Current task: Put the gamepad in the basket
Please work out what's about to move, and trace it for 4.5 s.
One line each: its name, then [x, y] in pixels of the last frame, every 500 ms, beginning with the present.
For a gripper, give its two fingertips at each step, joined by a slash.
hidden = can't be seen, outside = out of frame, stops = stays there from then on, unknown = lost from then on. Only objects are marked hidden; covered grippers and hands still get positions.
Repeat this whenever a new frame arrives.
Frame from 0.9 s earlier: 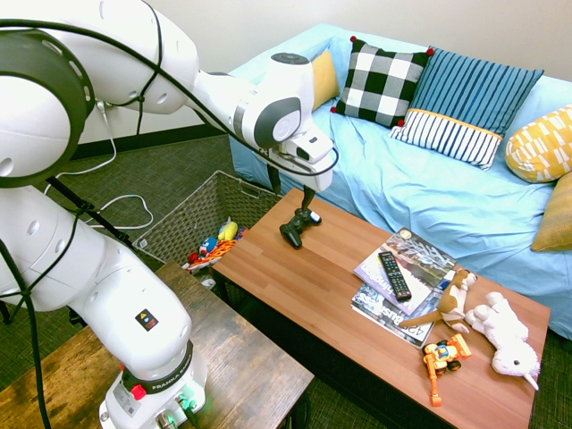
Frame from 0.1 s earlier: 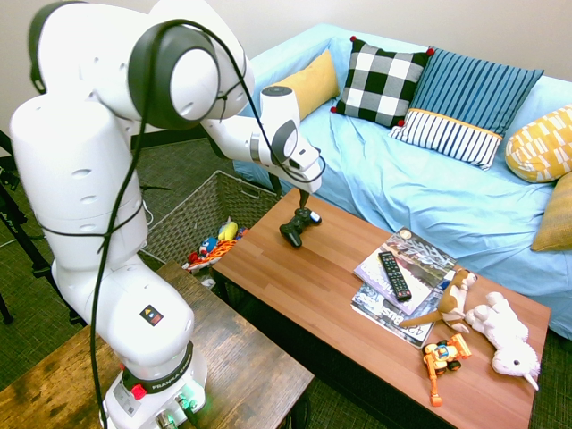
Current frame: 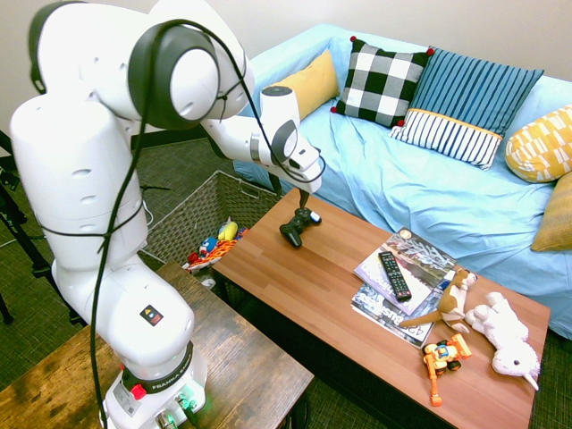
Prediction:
black gamepad: [299, 226] [299, 226] [299, 226] [299, 227] [299, 228] [290, 217] [243, 193] [226, 198] [217, 227] [219, 247]
gripper: [301, 207]/[281, 195] [297, 222]/[279, 211] [306, 230]/[289, 218] [307, 232]/[291, 220] [303, 234]/[290, 225] [300, 217]/[289, 210] [252, 193]/[239, 189] [229, 202]/[218, 198] [223, 227]/[213, 222] [221, 227]/[211, 222]

